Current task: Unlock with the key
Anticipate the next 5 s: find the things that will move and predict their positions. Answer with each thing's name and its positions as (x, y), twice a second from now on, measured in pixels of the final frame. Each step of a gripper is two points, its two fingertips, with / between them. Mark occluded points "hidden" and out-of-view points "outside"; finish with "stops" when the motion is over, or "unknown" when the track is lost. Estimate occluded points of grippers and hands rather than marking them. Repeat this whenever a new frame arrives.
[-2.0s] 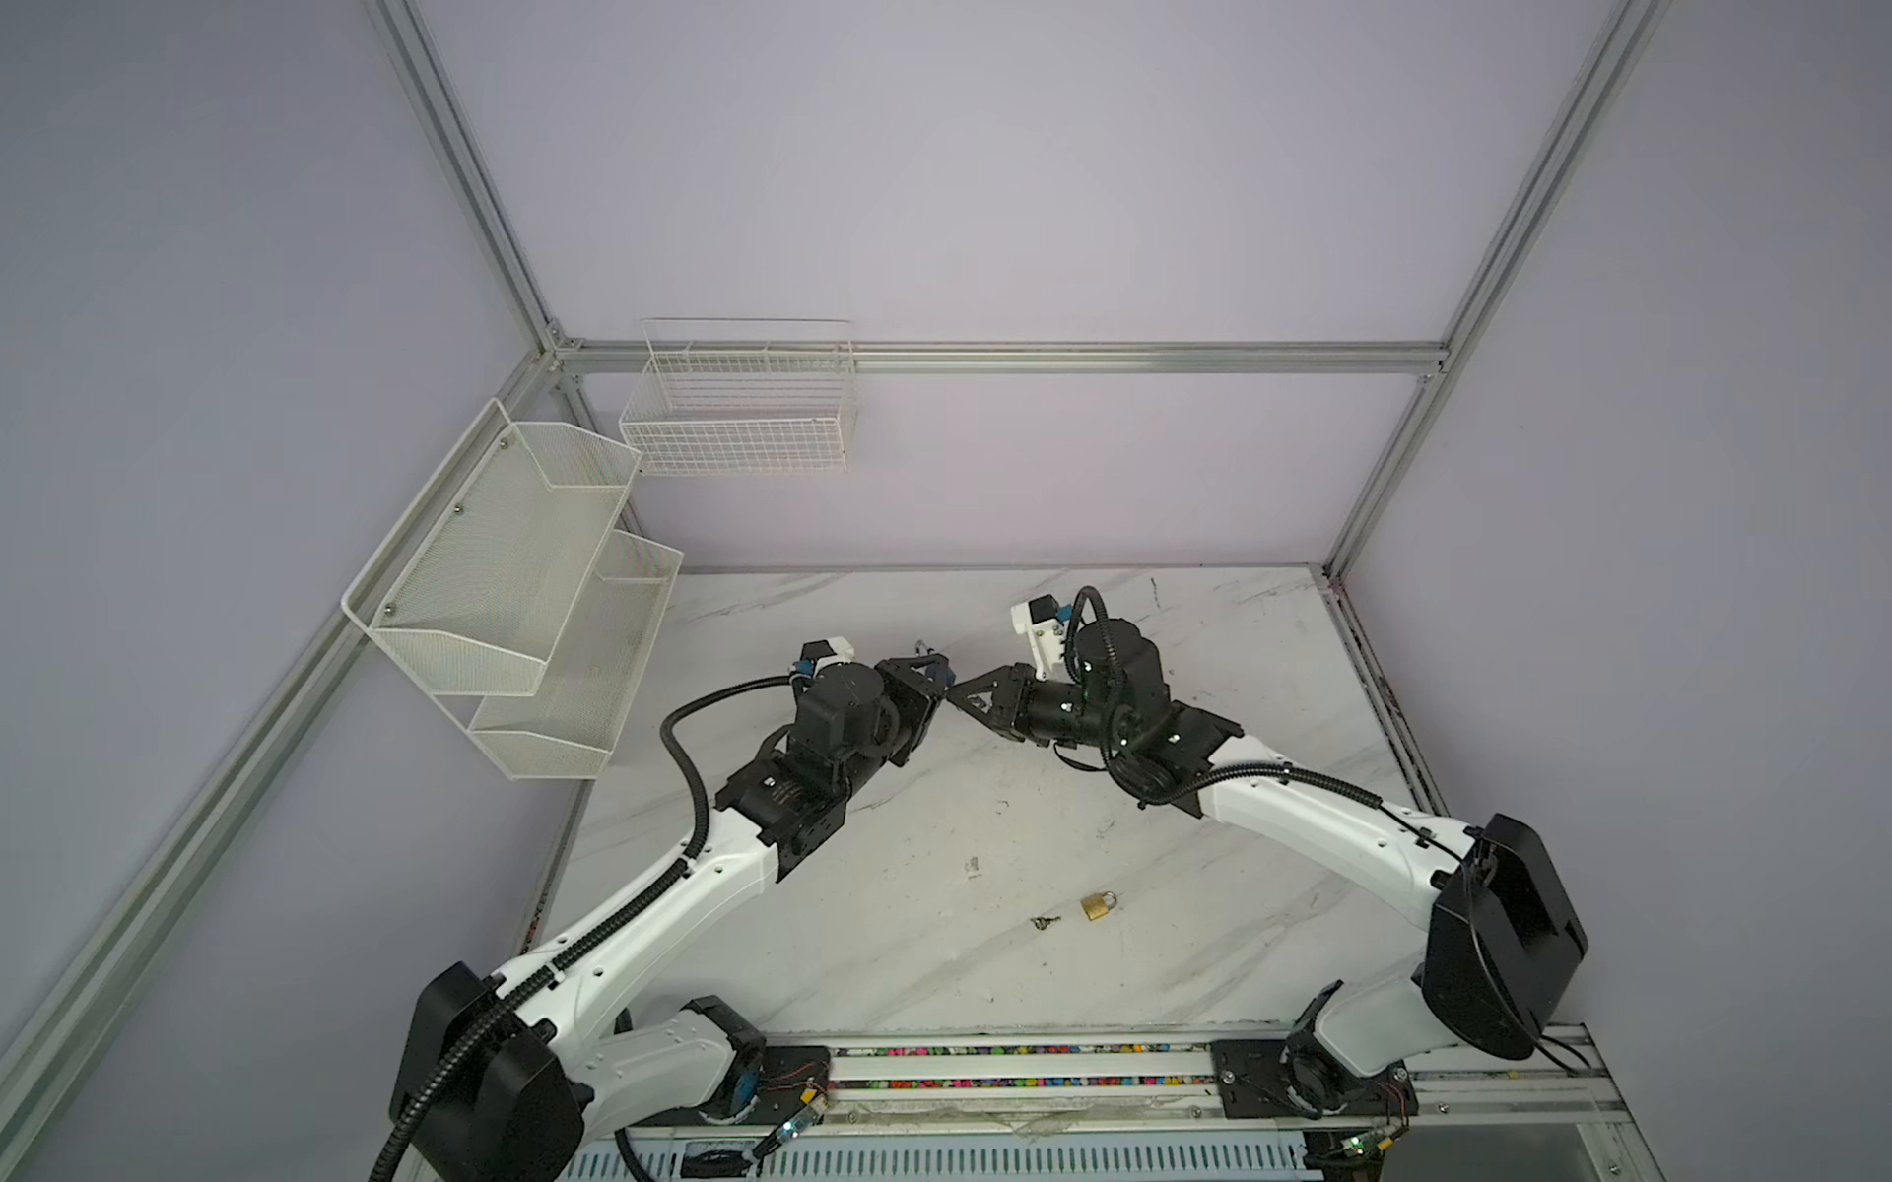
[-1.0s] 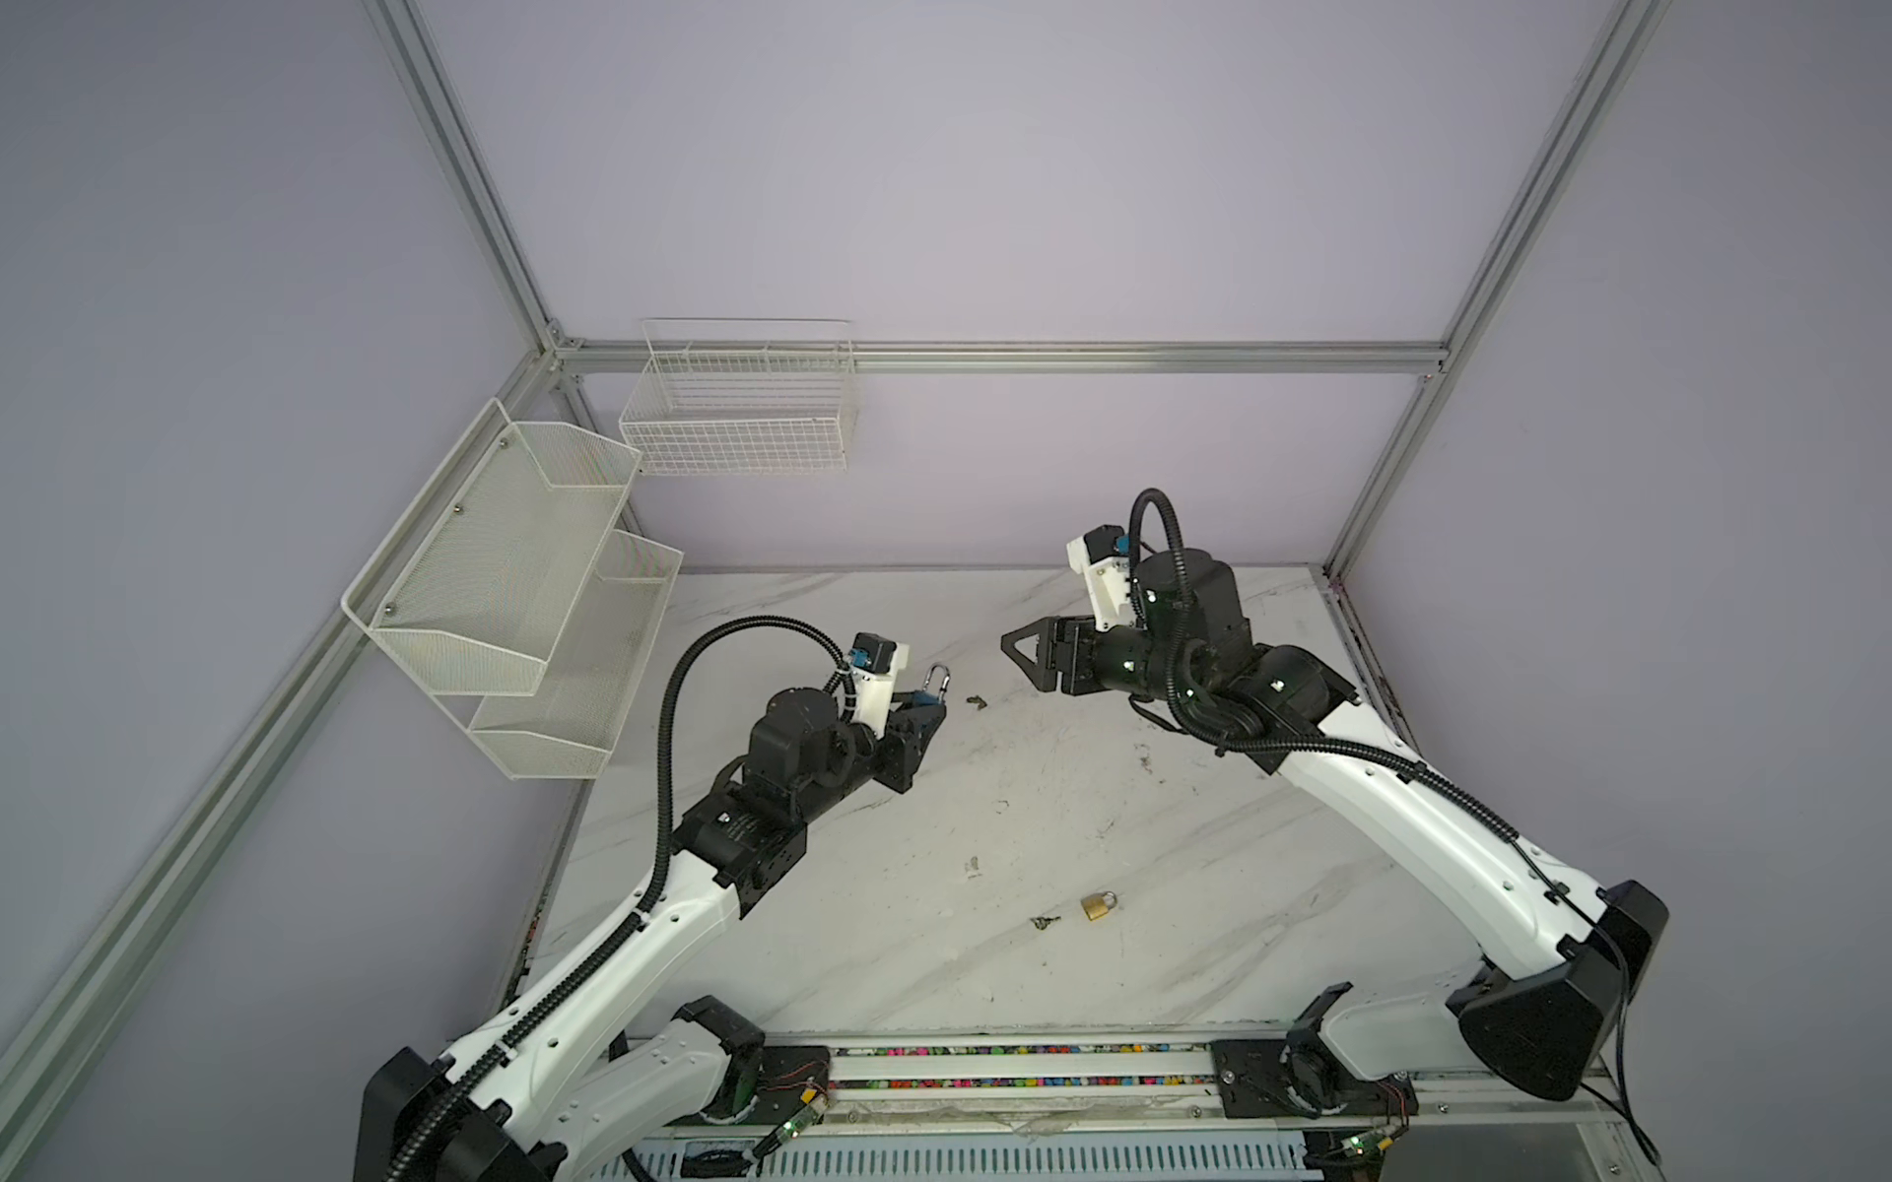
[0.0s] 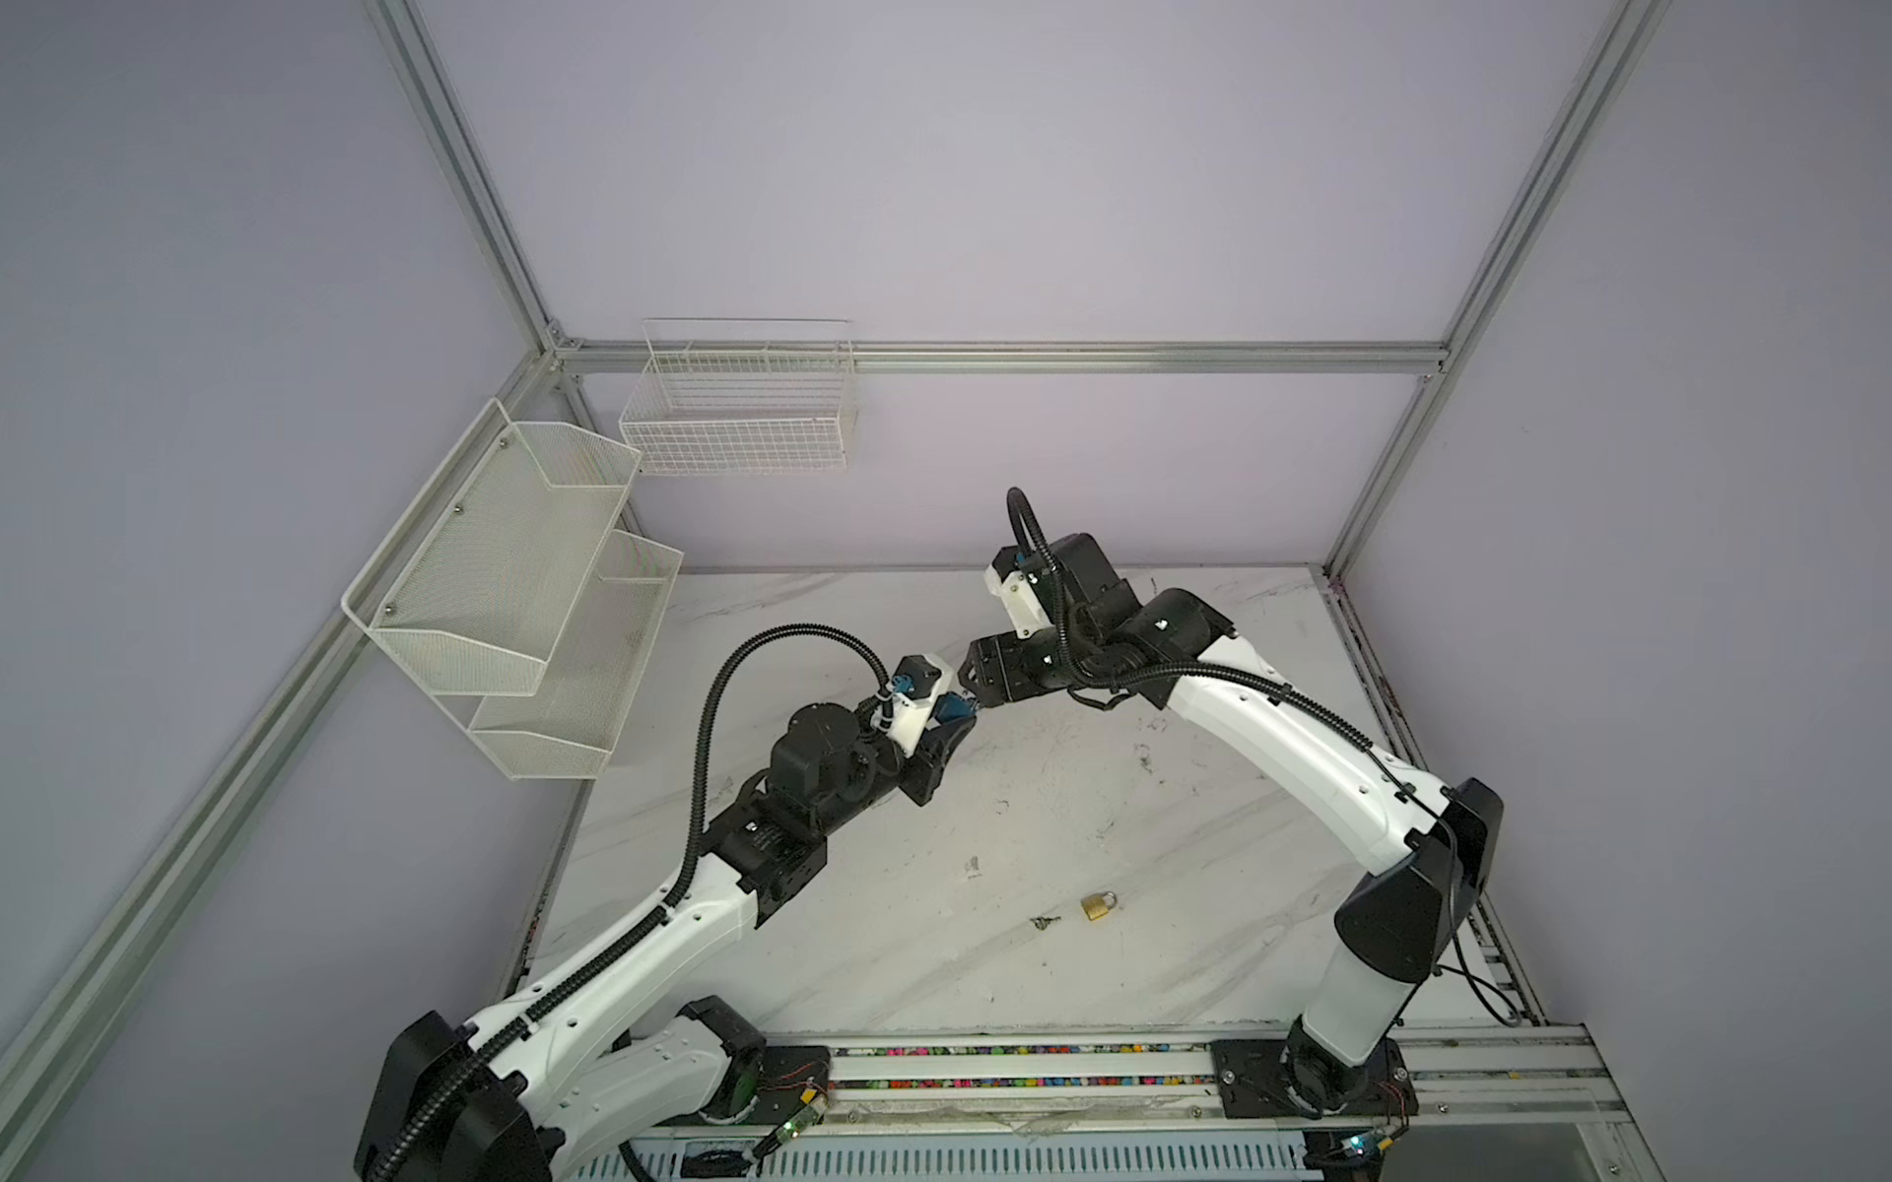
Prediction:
left gripper: (970, 715)/(949, 703) (974, 721)/(953, 710) (976, 724)/(955, 712) (974, 722)/(955, 712) (978, 731)/(960, 722) (1013, 743)/(993, 737) (998, 757)/(980, 748) (987, 762)/(965, 756) stops
right gripper: (964, 665)/(964, 683) (979, 665)/(981, 685) (990, 677)/(994, 696) (1015, 680)/(1017, 698) (1081, 669)/(1081, 690) (1114, 686)/(1114, 703) (1111, 689)/(1111, 706) (1108, 695)/(1108, 709) stops

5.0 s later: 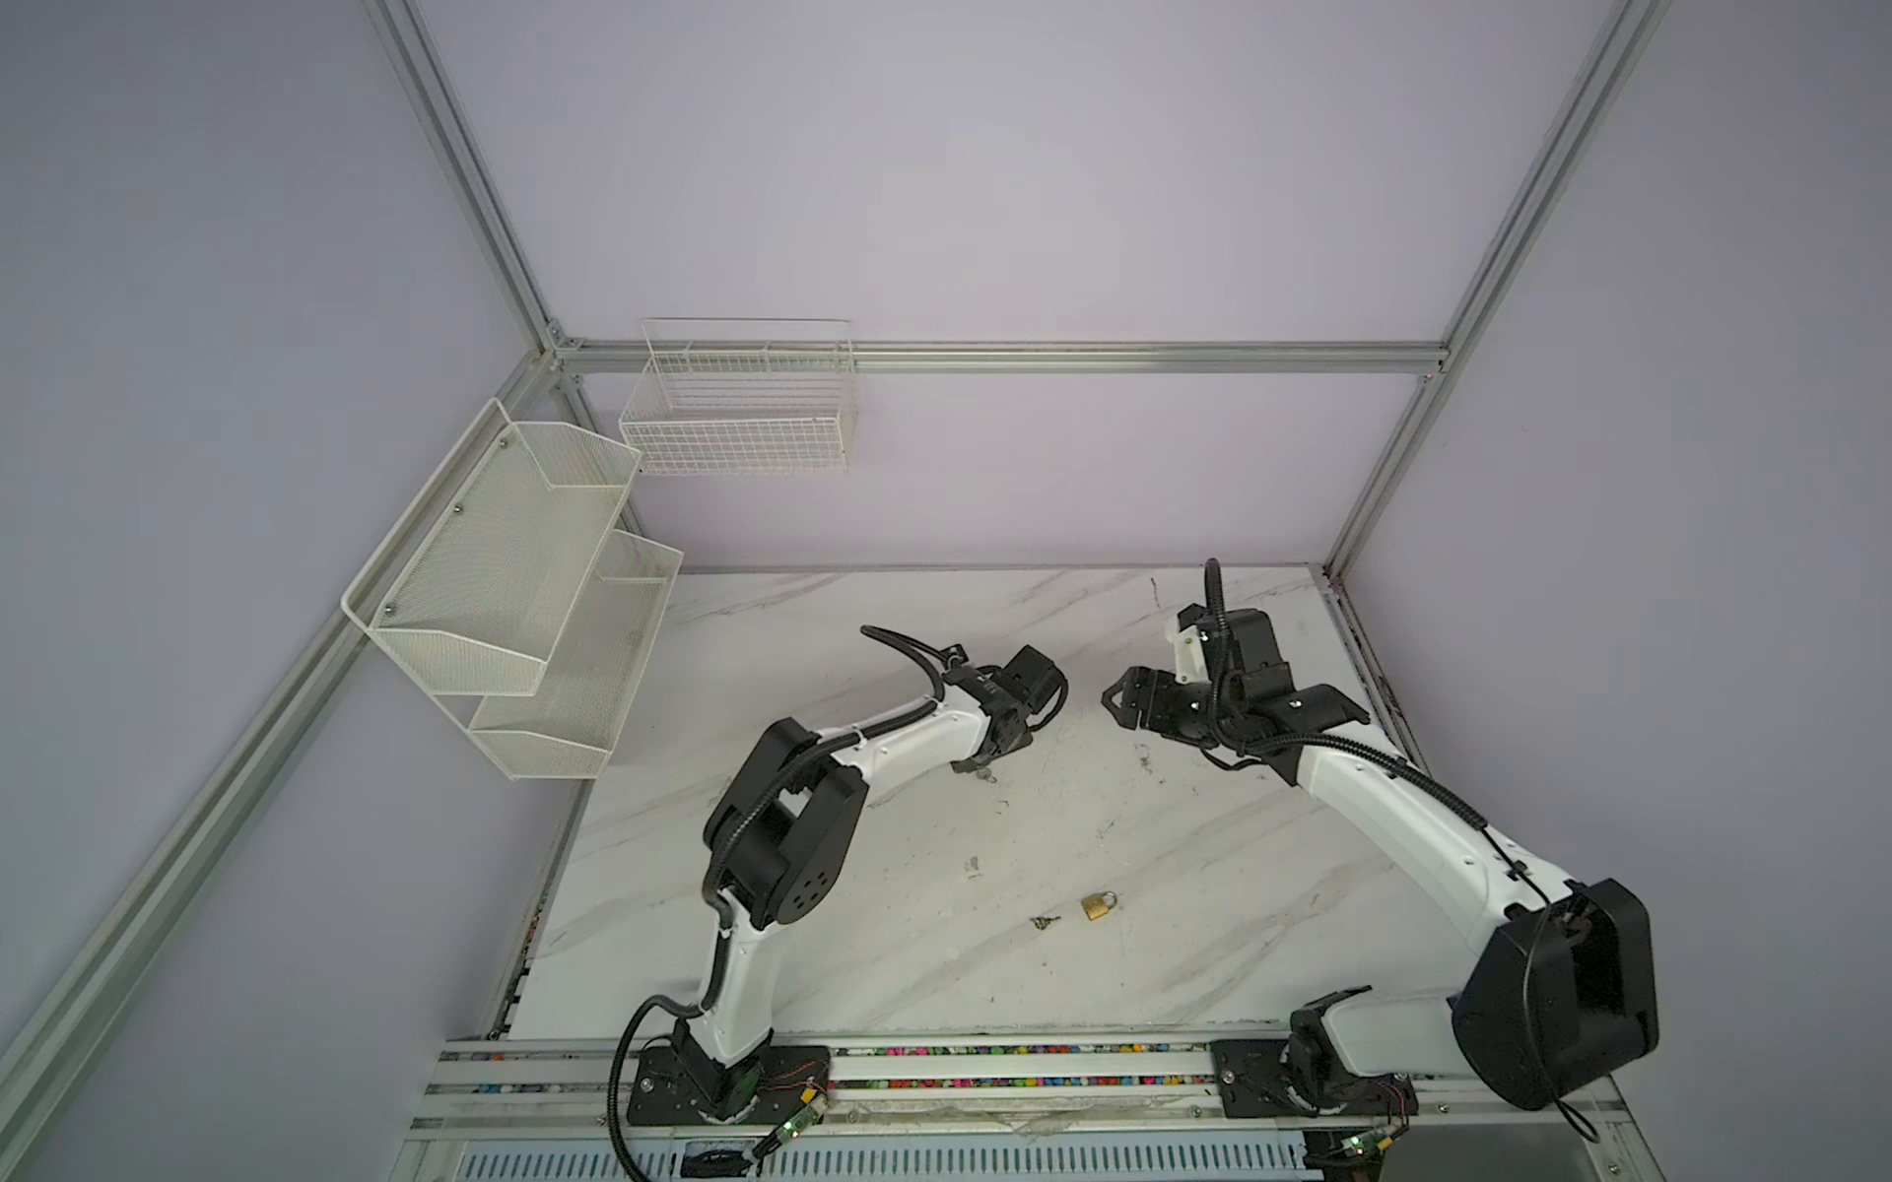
left gripper: (990, 754)/(955, 759) (943, 739)/(919, 721) (916, 771)/(902, 727) (928, 769)/(920, 728) (928, 777)/(921, 737) (928, 780)/(922, 742) (930, 779)/(924, 742) (935, 776)/(930, 742) (945, 770)/(941, 742) (956, 760)/(950, 742) (961, 750)/(955, 741)
right gripper: (1103, 694)/(1106, 706) (1041, 751)/(1041, 768) (1014, 857)/(1008, 884) (1023, 885)/(1013, 905) (1021, 896)/(1010, 913) (1026, 907)/(1014, 923) (1039, 914)/(1030, 932) (1054, 917)/(1050, 934) stops

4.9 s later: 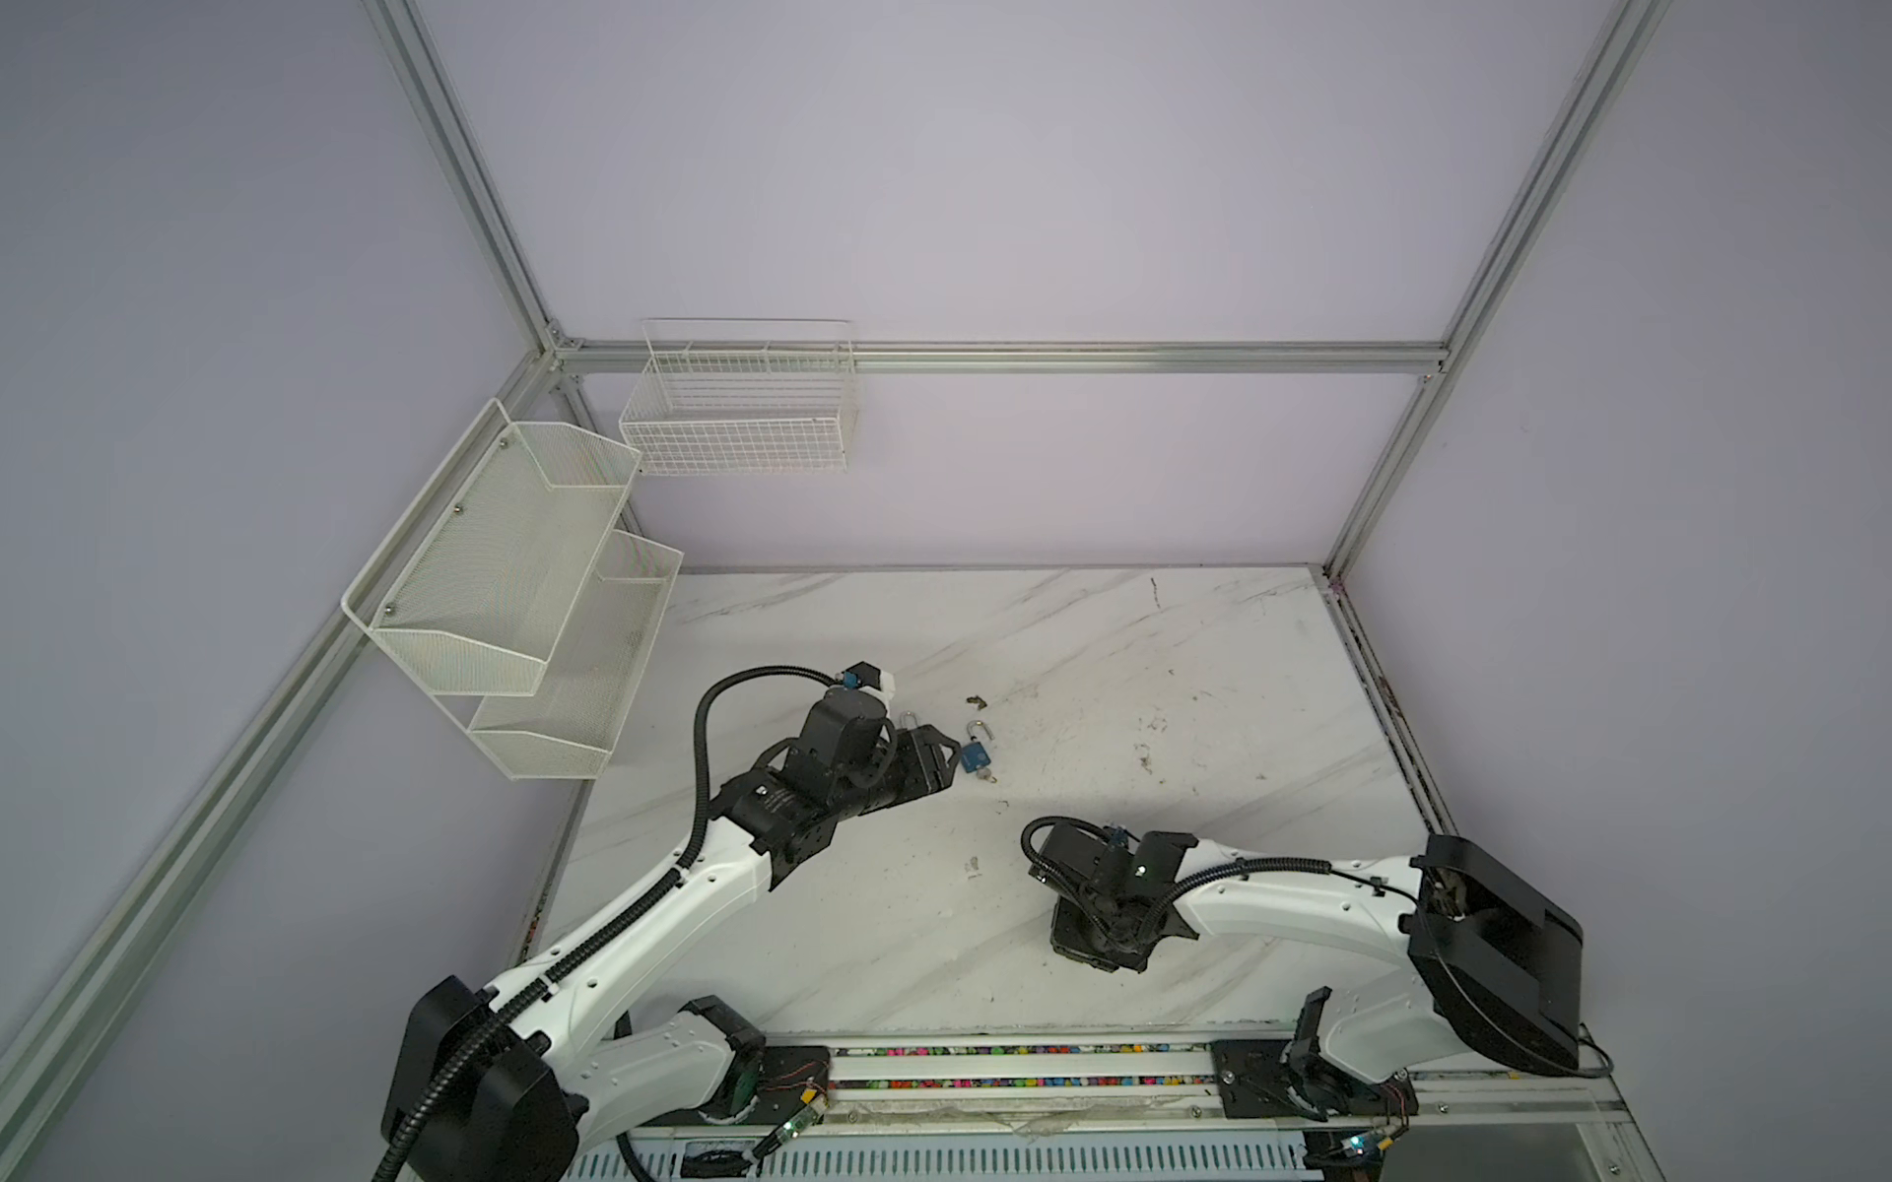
small dark-headed key: hidden hidden hidden (1018, 785) (1006, 741) (1002, 730) (1002, 732) (1002, 735) (1005, 730) (1014, 715) (1015, 712)
left gripper: (961, 751)/(955, 742) (961, 745)/(957, 738) (956, 736)/(953, 730) (965, 721)/(962, 715) (996, 714)/(993, 708) (1011, 706)/(1008, 700) (1010, 705)/(1007, 699) (1008, 703)/(1005, 697) (1011, 703)/(1008, 697) (1020, 697)/(1017, 691) (1023, 689)/(1020, 684)
right gripper: (1055, 922)/(1055, 928) (1048, 915)/(1048, 921) (1040, 880)/(1040, 886) (1024, 790)/(1024, 796) (1010, 748)/(1010, 754) (1002, 733)/(1002, 739) (1002, 735)/(1002, 741) (1002, 738)/(1002, 744) (1005, 733)/(1005, 739) (1017, 709)/(1017, 715) (1016, 709)/(1016, 715)

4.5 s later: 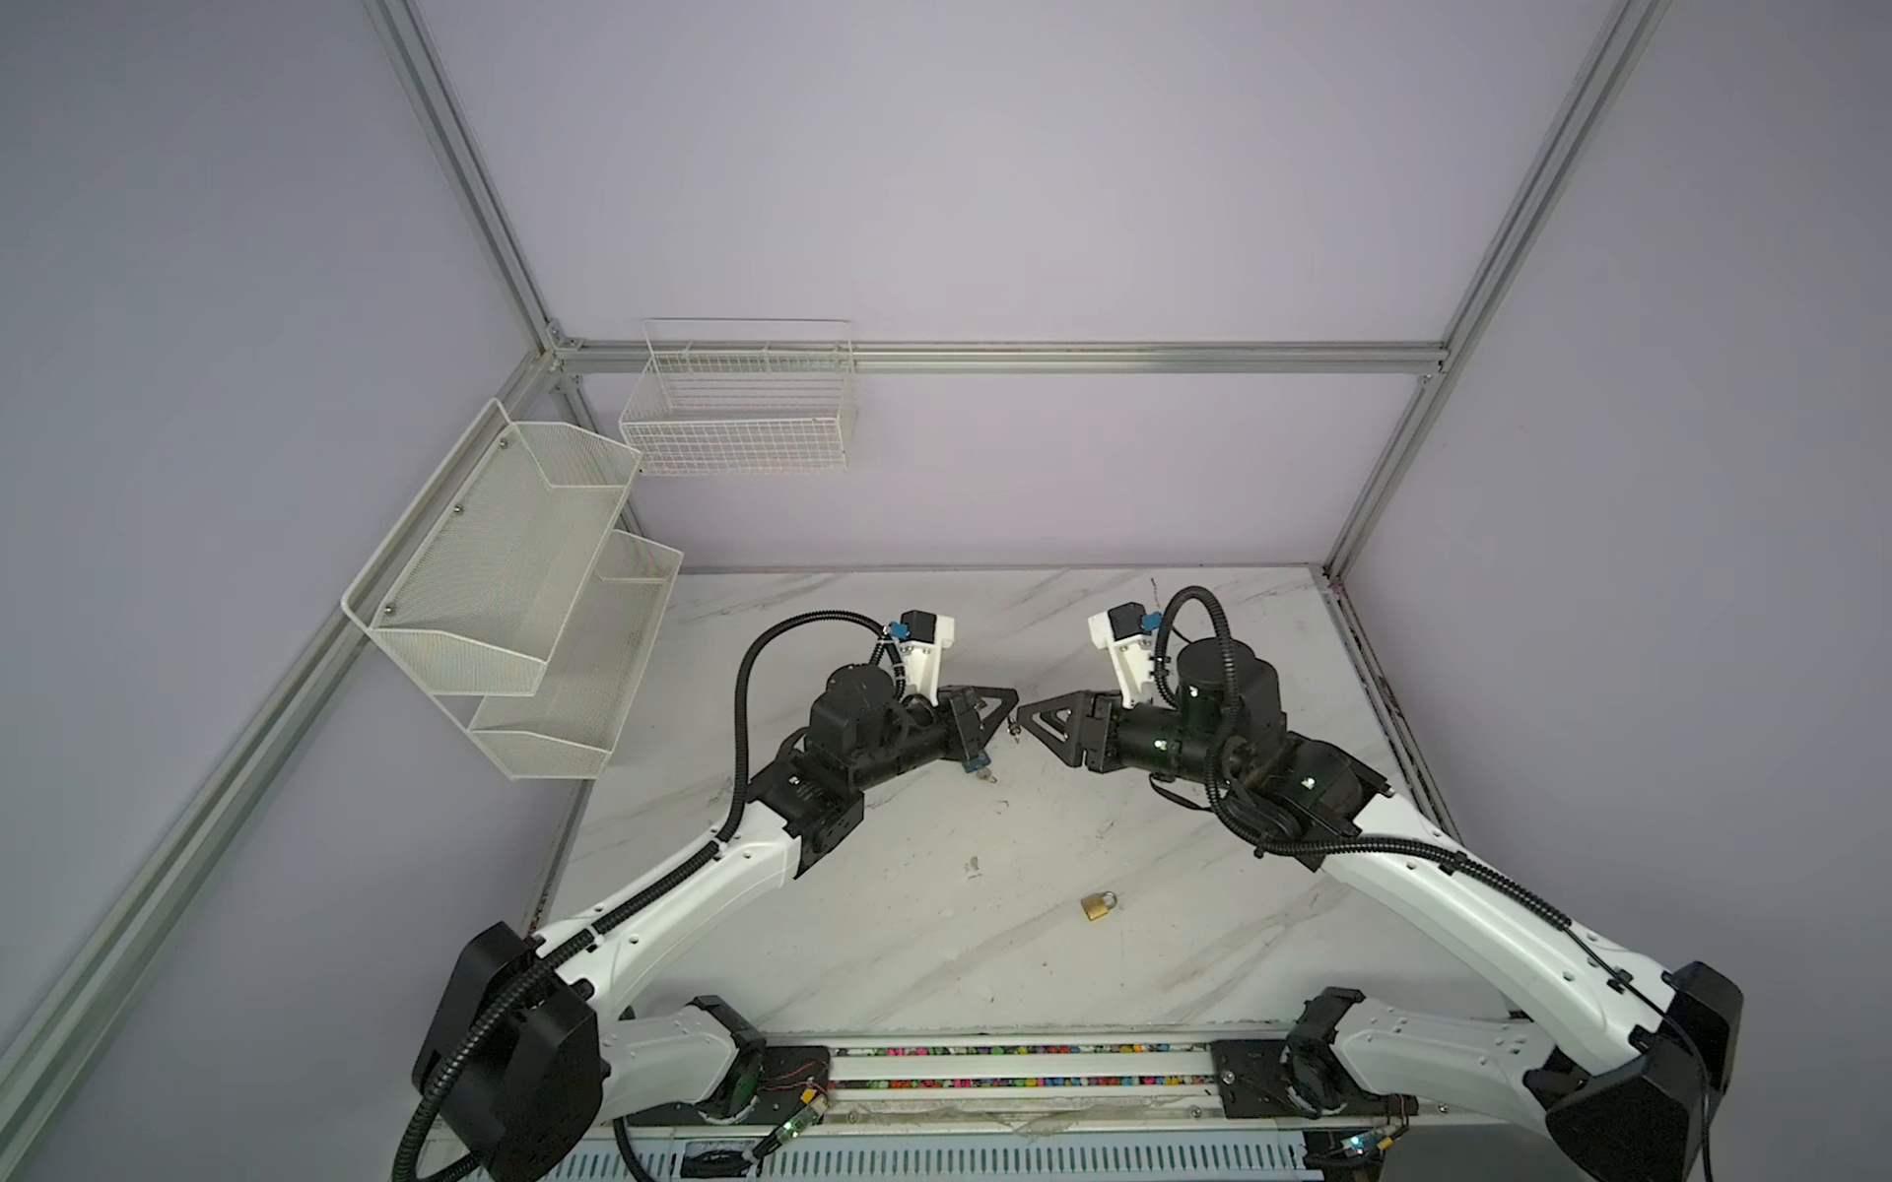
small dark-headed key: (1014, 715) (1015, 712) (1016, 709) (1017, 706) (1019, 704) (1039, 702) (1088, 697) (1126, 756) (1144, 756) stops
left gripper: (1020, 697)/(1017, 691) (1023, 689)/(1020, 684) (1026, 682)/(1023, 676) (1029, 674)/(1026, 668) (1029, 672)/(1026, 666) (1030, 679)/(1027, 673) (1032, 700)/(1029, 694) (1091, 875)/(1076, 854) (1113, 903)/(1082, 904) stops
right gripper: (1017, 709)/(1017, 715) (1016, 709)/(1016, 715) (1015, 709)/(1015, 715) (1014, 709)/(1014, 715) (1016, 709)/(1016, 715) (1036, 708)/(1036, 713) (1085, 703)/(1085, 709) (1123, 759)/(1123, 765) (1142, 761)/(1142, 766) stops

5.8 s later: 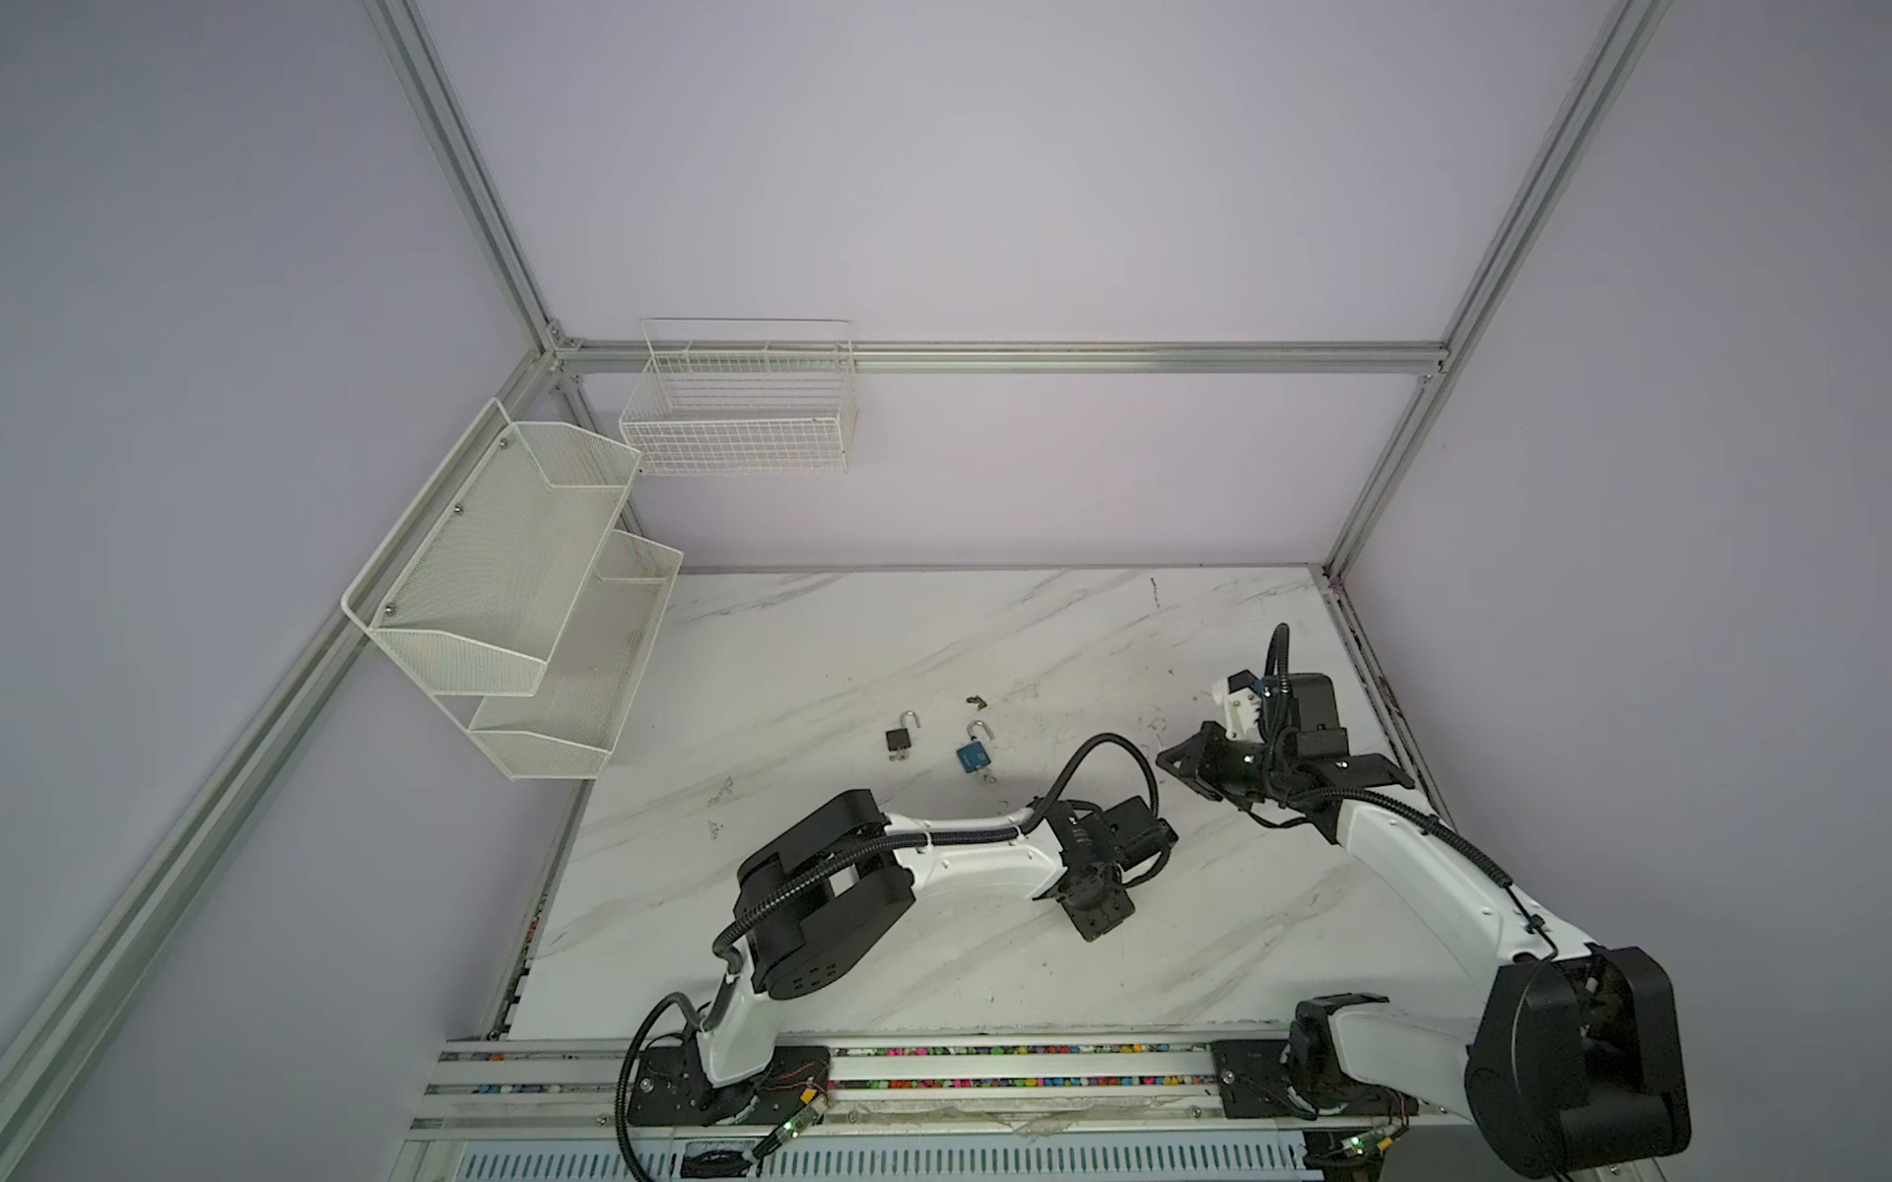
small dark-headed key: (1156, 754) (1164, 741) (1146, 722) (1102, 716) (1052, 723) (1002, 730) stops
left gripper: (1109, 901)/(1091, 913) (1109, 878)/(1091, 888) (1068, 787)/(1054, 785) (1030, 728)/(1018, 719) (1013, 720)/(1001, 711) (996, 712)/(984, 703) stops
right gripper: (1156, 756)/(1156, 762) (1164, 744)/(1164, 750) (1146, 728)/(1146, 734) (1101, 724)/(1101, 730) (1050, 730)/(1050, 736) (999, 736)/(999, 742) stops

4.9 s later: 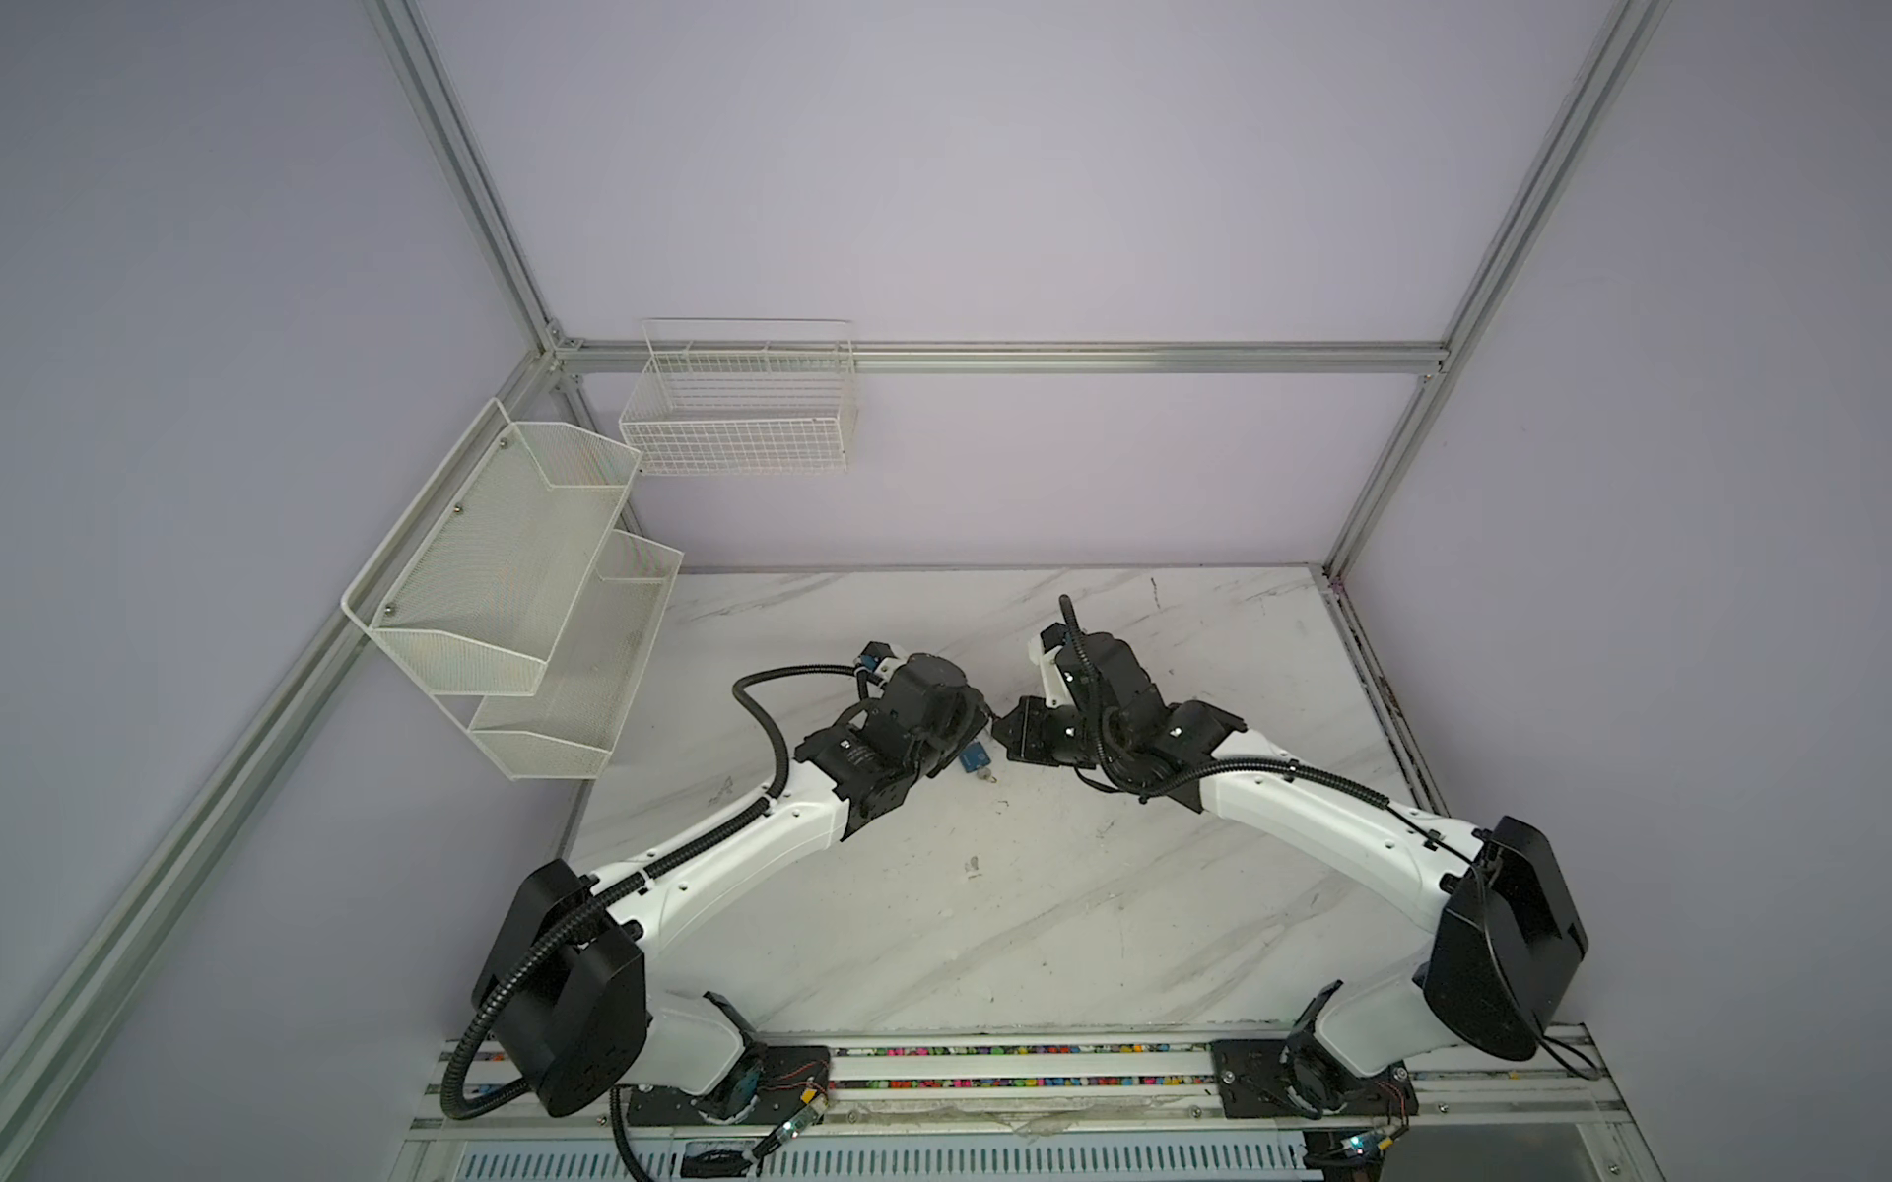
small dark-headed key: (990, 721) (987, 727) (985, 730) (984, 730) (984, 727) hidden hidden hidden hidden (973, 697) (973, 683)
left gripper: (987, 712)/(976, 703) (984, 709)/(973, 700) (984, 706)/(973, 698) (984, 706)/(973, 697) (984, 706)/(973, 697) (987, 712)/(976, 703) (987, 711)/(975, 702) (983, 708)/(973, 697) (976, 701)/(968, 689) (969, 690)/(960, 678) (967, 671)/(955, 656)
right gripper: (990, 727)/(990, 733) (987, 733)/(987, 739) (985, 736)/(985, 742) (984, 733)/(984, 739) (984, 730)/(984, 736) (987, 729)/(987, 735) (984, 726)/(984, 732) (982, 722)/(982, 728) (978, 715)/(978, 721) (973, 703)/(973, 709) (973, 686)/(973, 691)

